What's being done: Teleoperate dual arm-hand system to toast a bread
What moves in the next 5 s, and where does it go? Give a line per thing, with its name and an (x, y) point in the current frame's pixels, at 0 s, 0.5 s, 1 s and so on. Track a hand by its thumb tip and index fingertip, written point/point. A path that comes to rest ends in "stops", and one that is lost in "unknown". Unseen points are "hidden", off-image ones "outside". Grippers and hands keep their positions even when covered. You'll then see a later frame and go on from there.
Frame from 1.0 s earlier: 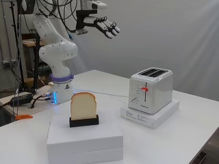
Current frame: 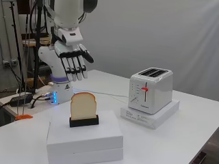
slice of bread: (83, 108) (83, 108) (83, 106) (95, 91) (141, 69) (154, 64) (157, 64) (158, 68) (157, 75) (157, 75) (157, 78)
five-fingered robot hand: (92, 61)/(86, 77) (86, 77)/(86, 93) (80, 95)/(83, 104) (92, 82)/(98, 83) (135, 62)/(148, 61) (148, 58)/(162, 58) (152, 59)/(166, 59) (153, 63)/(166, 66) (151, 71)/(164, 75) (144, 90)/(152, 101) (145, 93)/(150, 108)

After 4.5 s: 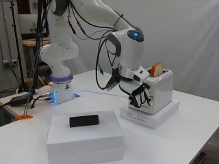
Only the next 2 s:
slice of bread: (157, 75) (157, 78) (157, 80) (158, 82) (158, 82)
five-fingered robot hand: (144, 90)/(152, 101) (145, 93)/(150, 108) (145, 96)/(149, 114) (146, 89)/(150, 107) (150, 44)/(158, 47)

